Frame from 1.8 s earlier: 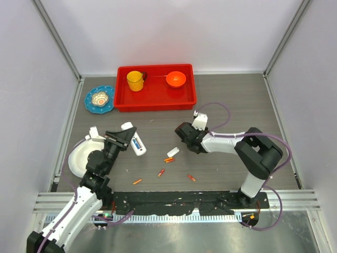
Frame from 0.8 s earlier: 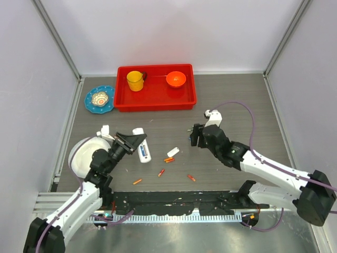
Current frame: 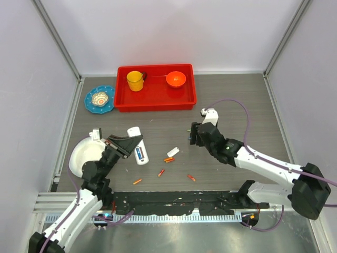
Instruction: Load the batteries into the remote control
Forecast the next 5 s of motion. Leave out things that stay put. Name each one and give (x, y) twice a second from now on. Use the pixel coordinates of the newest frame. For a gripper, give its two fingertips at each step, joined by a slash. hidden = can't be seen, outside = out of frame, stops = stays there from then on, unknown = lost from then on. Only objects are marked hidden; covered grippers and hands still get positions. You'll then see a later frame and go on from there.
blue battery: (192, 140) hidden hidden hidden hidden hidden hidden hidden (194, 148) stops
robot's right gripper: (191, 134)/(204, 133) (188, 135)/(202, 137) (188, 139)/(201, 140) (189, 138)/(197, 139) (189, 142)/(197, 141) (190, 146)/(194, 138) (194, 152)/(196, 144) (190, 153)/(196, 139) (190, 125)/(205, 116) (195, 126)/(209, 131) (199, 133)/(208, 137)

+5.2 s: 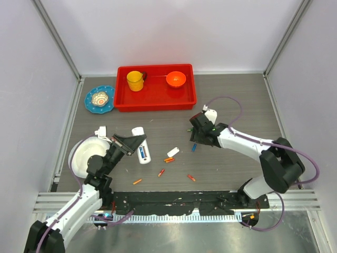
white remote control: (141, 145) (141, 145) (140, 146) (140, 146) (140, 146) (140, 146) (140, 146) (140, 146) (144, 146) (148, 141) (155, 136)
blue battery: (194, 148) (194, 148) (194, 148) (195, 149) (195, 150) (196, 150) (195, 149) (195, 149) (195, 142) (184, 135) (170, 137)
robot's left gripper: (145, 135)/(145, 135) (144, 135)/(144, 135) (143, 135)/(143, 135) (143, 135)/(143, 135) (143, 135)/(143, 135) (143, 135)/(143, 135) (143, 135)/(143, 135) (143, 136)/(143, 135) (146, 137)/(147, 136) (152, 130)/(152, 129) (157, 125)/(157, 124)
robot's right gripper: (194, 138)/(203, 140) (196, 143)/(203, 144) (195, 145)/(202, 146) (193, 147)/(201, 149) (195, 148)/(199, 149) (195, 147)/(200, 148) (196, 145)/(200, 146) (197, 145)/(197, 145) (195, 135)/(196, 135) (185, 129)/(186, 129) (163, 134)/(164, 133)

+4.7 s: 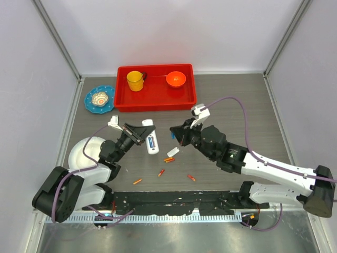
white remote control: (151, 137) (159, 136) (161, 134) stops
blue battery: (173, 134) (167, 139) (165, 140) (165, 139) (164, 139) (165, 140) (165, 141) (164, 141) (164, 141) (164, 140) hidden
robot's left gripper: (154, 127)/(154, 126) (164, 128)/(164, 127) (165, 124)/(165, 123) stops
robot's right gripper: (172, 128)/(173, 128) (163, 129)/(163, 129) (165, 130)/(165, 130) (164, 130)/(165, 130) (164, 131)/(164, 131) (165, 134)/(165, 134) (164, 135)/(164, 134) (163, 135)/(166, 134) (163, 135)/(168, 134) (162, 135)/(170, 133) (159, 135)/(171, 131)

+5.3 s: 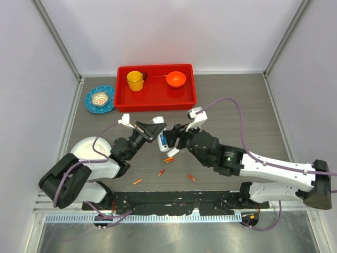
robot's right gripper: (164, 131)/(176, 128) (170, 133)/(183, 132) (165, 131)/(173, 136) (164, 131)/(171, 137) stops

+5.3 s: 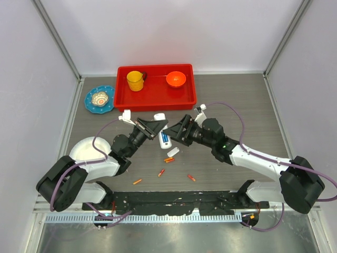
white remote control: (163, 131) (163, 130) (165, 132) (165, 132) (165, 131) (163, 131) (160, 131) (154, 133) (142, 141) stops
blue battery: (166, 137) (166, 136) (167, 138) (167, 138) (167, 137) (166, 137) (162, 136) (157, 138) (145, 148) stops
robot's left gripper: (166, 121)/(166, 120) (166, 120)/(166, 119) (168, 122)/(168, 121) (170, 122)/(169, 121) (169, 121)/(169, 120) (170, 122)/(170, 121) (170, 122)/(170, 121) (158, 124)/(158, 123) (143, 130)/(143, 130) stops
robot's right gripper: (164, 132)/(171, 137) (162, 138)/(170, 138) (166, 139)/(170, 139) (166, 138)/(168, 138) (165, 137)/(168, 137) (165, 137)/(168, 137) (167, 133)/(174, 134) (184, 138)/(193, 138) (175, 146)/(187, 143) (171, 148)/(182, 142) (180, 153)/(181, 153)

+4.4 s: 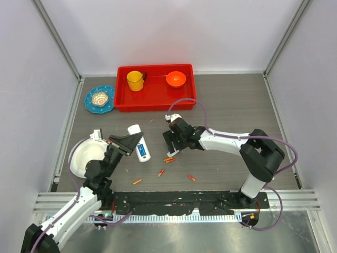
white battery cover: (173, 152) (173, 152) (172, 152) (170, 150) hidden hidden (168, 147) (168, 147) (167, 146) hidden hidden
robot's right gripper: (170, 149)/(182, 143) (180, 150)/(180, 150) (177, 155)/(177, 155) (172, 153)/(172, 153) (166, 151)/(169, 150) (166, 144)/(175, 138) (167, 149)/(176, 141) (168, 151)/(175, 144) (169, 149)/(173, 146) (167, 152)/(175, 145) (166, 152)/(172, 145)

